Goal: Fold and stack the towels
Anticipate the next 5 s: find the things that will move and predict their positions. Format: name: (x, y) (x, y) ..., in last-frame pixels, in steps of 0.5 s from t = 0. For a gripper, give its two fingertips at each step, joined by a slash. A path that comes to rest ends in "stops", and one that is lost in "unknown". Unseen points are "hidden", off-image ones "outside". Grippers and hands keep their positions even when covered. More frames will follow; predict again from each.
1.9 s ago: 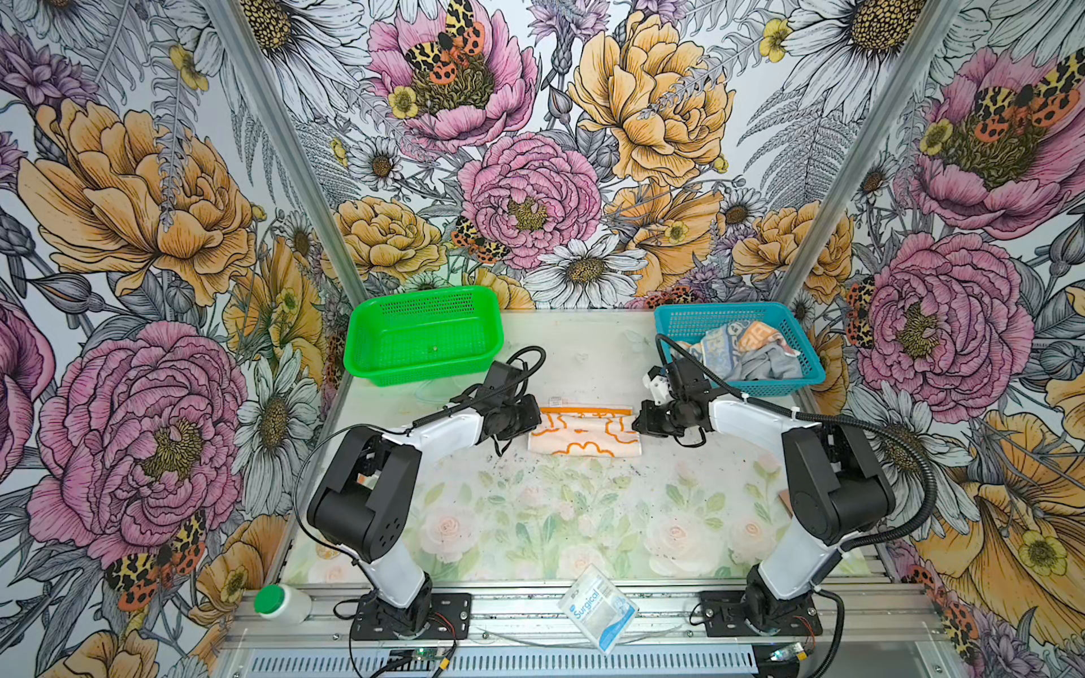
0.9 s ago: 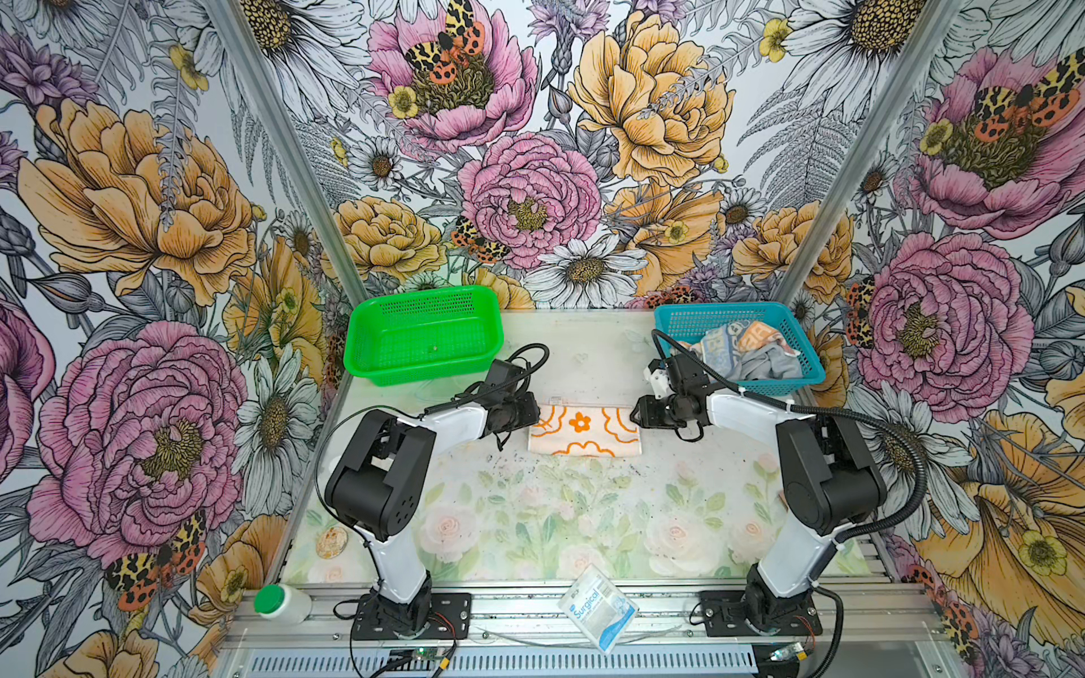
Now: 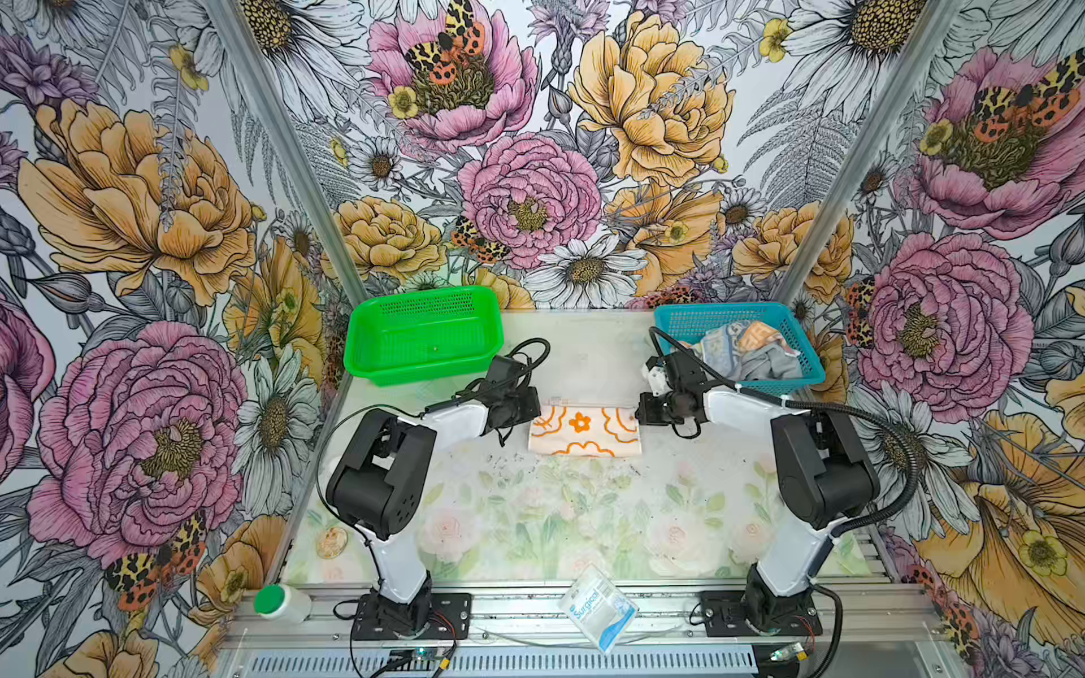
white towel with orange flower pattern: (585, 431) (585, 429) (585, 429) (585, 429) (585, 428) (585, 426) (585, 425) (585, 425) (580, 421) (567, 400) (554, 379)
left gripper: (537, 410)/(536, 415) (537, 405)/(536, 410) (537, 412)/(536, 417) (537, 408)/(536, 414) (538, 408)/(536, 414) (539, 408)/(537, 414) (539, 407)/(536, 414) (539, 404)/(533, 420) (544, 416)/(535, 430) (536, 385)/(529, 394) (528, 355)/(523, 358)
right gripper: (636, 414)/(639, 419) (636, 405)/(639, 410) (634, 407)/(637, 412) (634, 407)/(637, 412) (635, 406)/(637, 411) (635, 404)/(637, 409) (632, 402)/(636, 409) (613, 403)/(628, 419) (601, 432)/(617, 445) (591, 417)/(610, 435) (581, 401)/(602, 424)

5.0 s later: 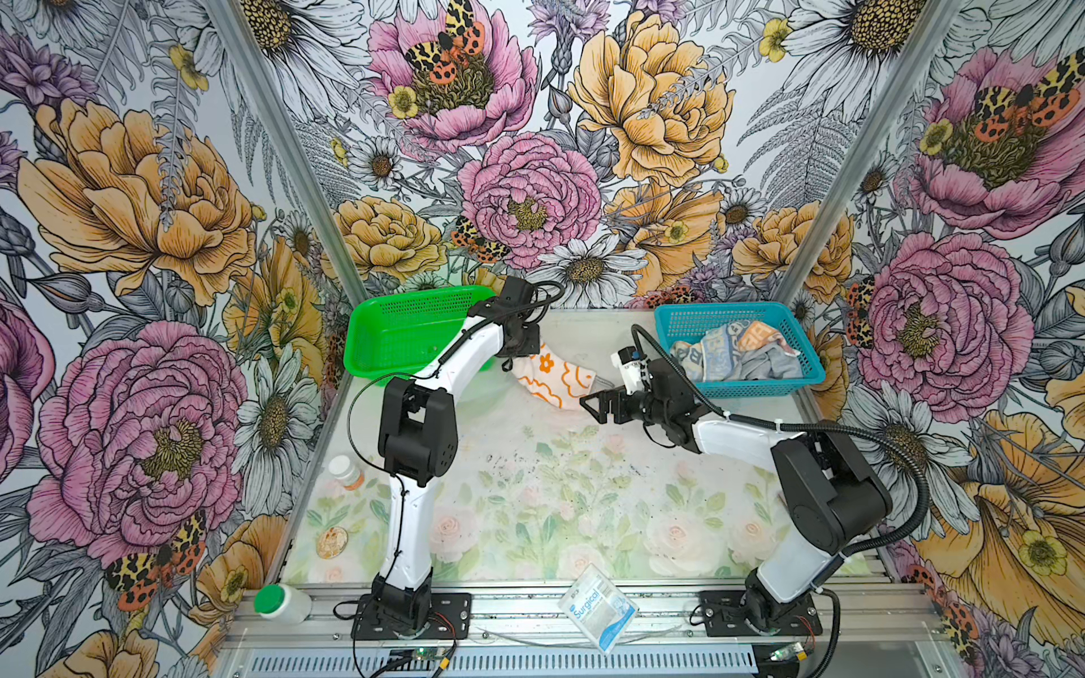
white towel with orange flower pattern: (553, 378) (524, 351) (503, 332) (482, 321) (469, 331) (456, 339) (446, 345) (440, 346) stops
left gripper: (527, 353)/(522, 356) (508, 325)/(503, 329) (488, 310)/(483, 313) (455, 311)/(450, 313) (443, 330)/(438, 331) (429, 339)/(424, 341) (419, 341)/(410, 343) (438, 336)/(419, 345) (508, 333)/(498, 361) (524, 332)/(510, 363) (556, 344)/(535, 374)
right gripper: (580, 400)/(602, 424) (574, 406)/(596, 432) (570, 402)/(592, 429) (568, 400)/(590, 427) (567, 401)/(590, 428) (566, 403)/(590, 430) (566, 403)/(590, 430) (566, 403)/(590, 429) (566, 403)/(590, 429) (581, 402)/(602, 427) (673, 320)/(678, 345)

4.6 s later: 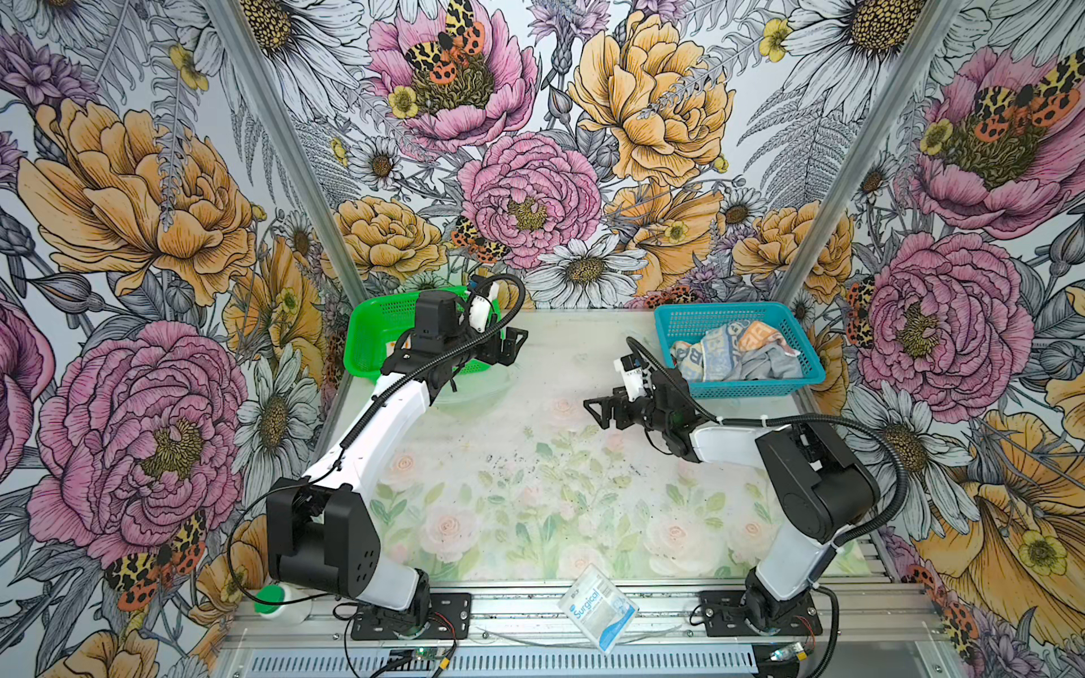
striped towel with RABBIT lettering: (724, 349) (724, 349) (724, 349) (722, 349) (715, 346) (690, 330) (636, 384) (604, 420) (607, 424) (609, 428) (606, 435)
left gripper: (526, 332)/(510, 363) (561, 346)/(539, 376) (590, 371)/(563, 397) (593, 372)/(565, 398) (593, 371)/(565, 398) (593, 371)/(565, 398) (573, 387)/(552, 418) (561, 411)/(548, 441) (568, 439)/(561, 460) (576, 443)/(571, 456) (570, 459)/(568, 465)
right gripper: (583, 402)/(604, 427) (687, 307)/(690, 332) (707, 332)/(717, 348) (711, 342)/(719, 352) (709, 338)/(714, 343) (688, 283)/(690, 288) (659, 376)/(662, 381) (641, 433)/(649, 444) (641, 423)/(657, 446) (629, 399)/(644, 421) (606, 376)/(621, 394)

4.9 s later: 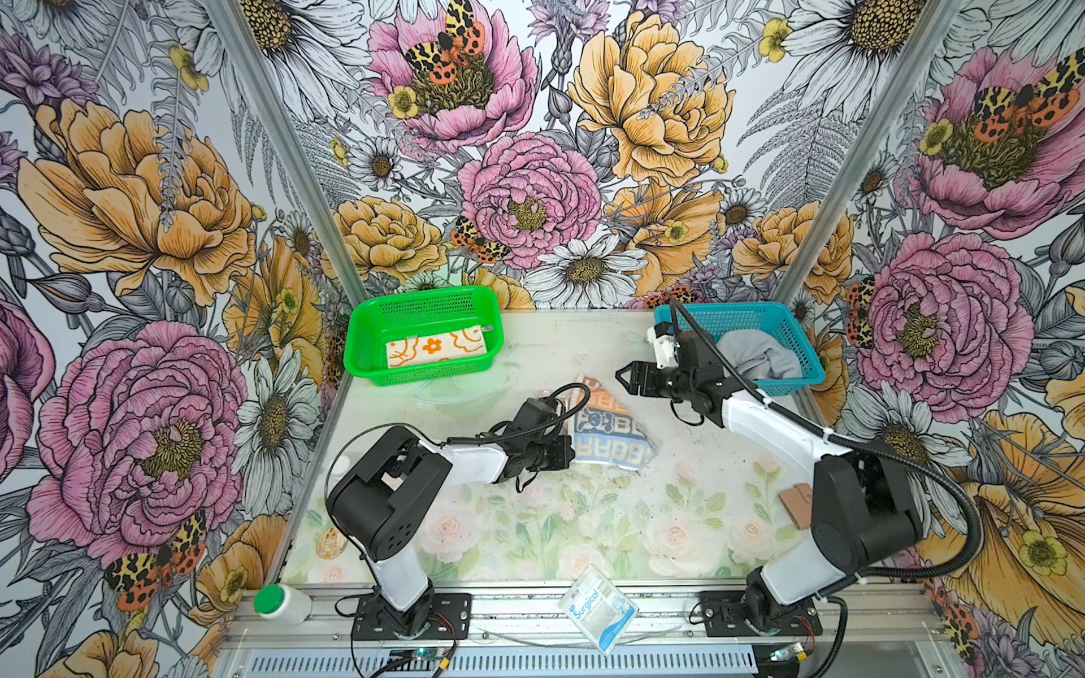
striped towel with RABBIT lettering: (609, 431) (598, 451) (593, 459) (593, 459) (593, 459) (594, 457) (581, 416) (580, 362) (592, 373) (590, 406) (584, 425)
left gripper: (573, 453)/(571, 459) (558, 483)/(557, 490) (552, 495)/(550, 502) (551, 495)/(549, 502) (551, 494)/(549, 501) (551, 488)/(549, 495) (527, 416)/(526, 421) (504, 336)/(503, 341) (500, 320)/(498, 325) (507, 328)/(505, 333) (519, 334)/(518, 339)
right gripper: (615, 373)/(631, 393) (568, 386)/(583, 399) (553, 399)/(569, 408) (559, 404)/(570, 412) (563, 401)/(569, 406) (566, 391)/(569, 395) (581, 338)/(585, 342) (631, 287)/(634, 292) (667, 289)/(669, 294) (654, 314)/(656, 319) (629, 333)/(631, 338)

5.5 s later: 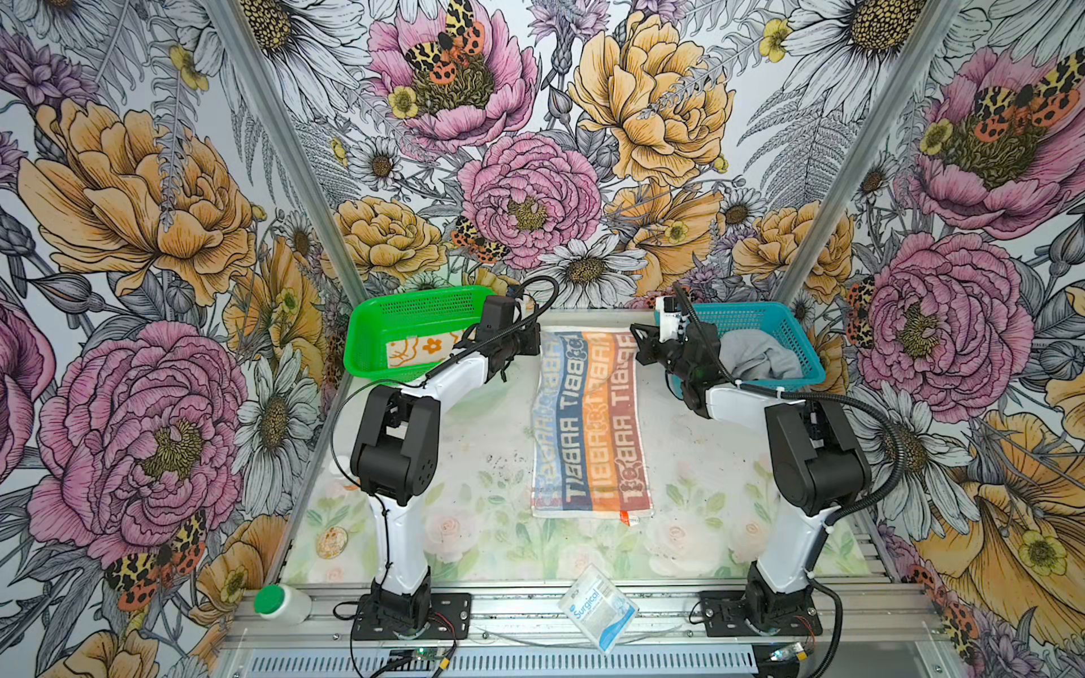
left gripper: (539, 336)/(539, 341) (546, 317)/(546, 322) (542, 310)/(539, 327) (537, 398)/(534, 417) (535, 481)/(532, 499) (540, 485)/(536, 502) (545, 489)/(540, 505) (544, 496)/(541, 503) (543, 501)/(539, 506) (540, 514)/(536, 519) (536, 493)/(533, 498)
right gripper: (631, 327)/(634, 332) (627, 319)/(629, 324) (617, 313)/(632, 337) (621, 385)/(639, 408) (627, 456)/(645, 478) (632, 471)/(649, 490) (636, 485)/(652, 503) (639, 492)/(648, 501) (643, 493)/(647, 498) (644, 503)/(648, 508) (648, 479)/(651, 484)

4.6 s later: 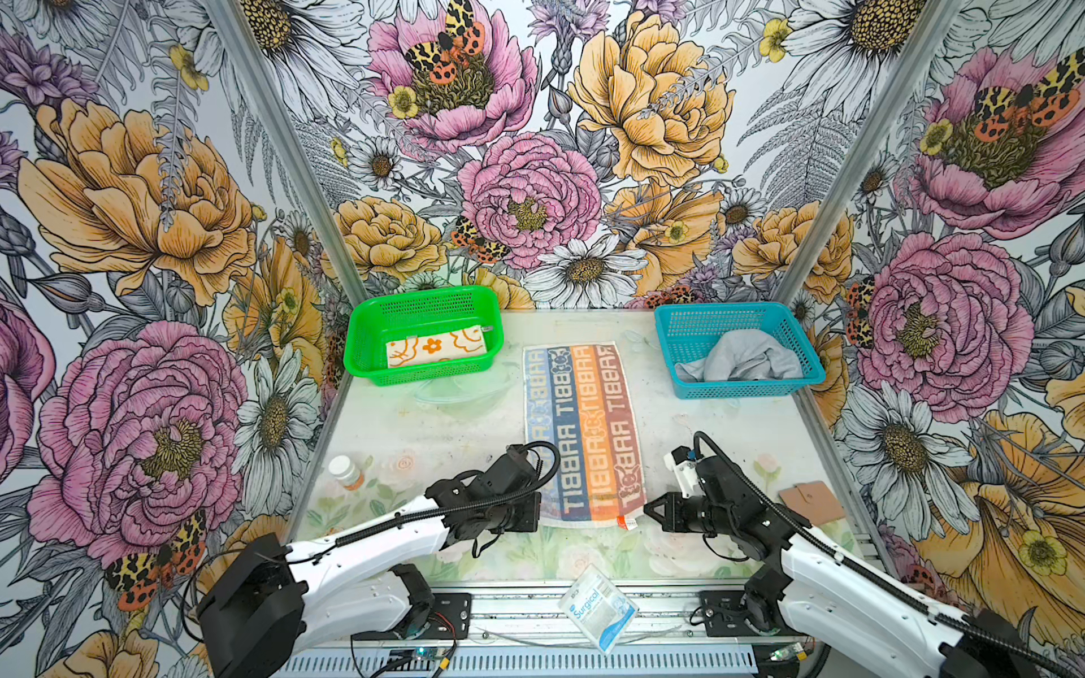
striped towel with RABBIT lettering: (581, 437) (583, 432) (582, 420) (581, 408) (580, 405) stops
left gripper: (539, 517)/(536, 522) (535, 489)/(533, 494) (535, 437)/(533, 442) (536, 384)/(534, 389) (536, 380)/(534, 386) (534, 375)/(532, 380) (531, 376)/(529, 381) (529, 368)/(527, 373) (528, 359)/(525, 372) (534, 386)/(530, 403) (544, 425)/(539, 441)
right gripper: (644, 507)/(648, 512) (648, 475)/(652, 480) (638, 420)/(641, 425) (623, 366)/(627, 371) (620, 367)/(624, 372) (619, 364)/(622, 370) (617, 366)/(620, 372) (612, 362)/(616, 367) (609, 360)/(618, 371) (604, 384)/(617, 397) (597, 415)/(612, 428)

